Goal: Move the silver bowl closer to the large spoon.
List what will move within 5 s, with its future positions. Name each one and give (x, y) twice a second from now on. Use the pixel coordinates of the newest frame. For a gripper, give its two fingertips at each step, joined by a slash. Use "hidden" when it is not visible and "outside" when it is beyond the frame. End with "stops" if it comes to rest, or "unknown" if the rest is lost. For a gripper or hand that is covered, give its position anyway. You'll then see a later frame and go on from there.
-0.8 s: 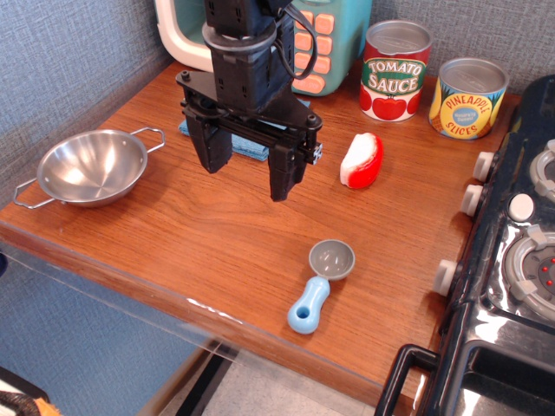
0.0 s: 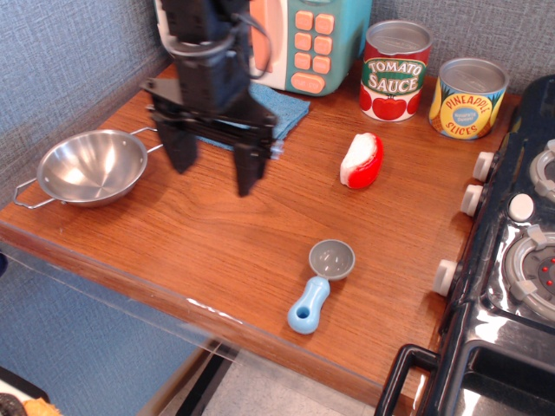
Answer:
silver bowl: (92, 168) (92, 168) (92, 169) (94, 169) (98, 167) (89, 152) (102, 147) (157, 178) (211, 209) (222, 219) (228, 223)
black robot gripper: (183, 170)/(245, 194) (104, 171)/(162, 189) (98, 182)/(153, 200) (112, 191)/(158, 208) (125, 182)/(151, 195) (115, 155)/(136, 172) (128, 145)/(147, 163) (184, 181)/(200, 198) (240, 218)/(253, 232) (244, 229)/(277, 254) (227, 209)/(278, 242)

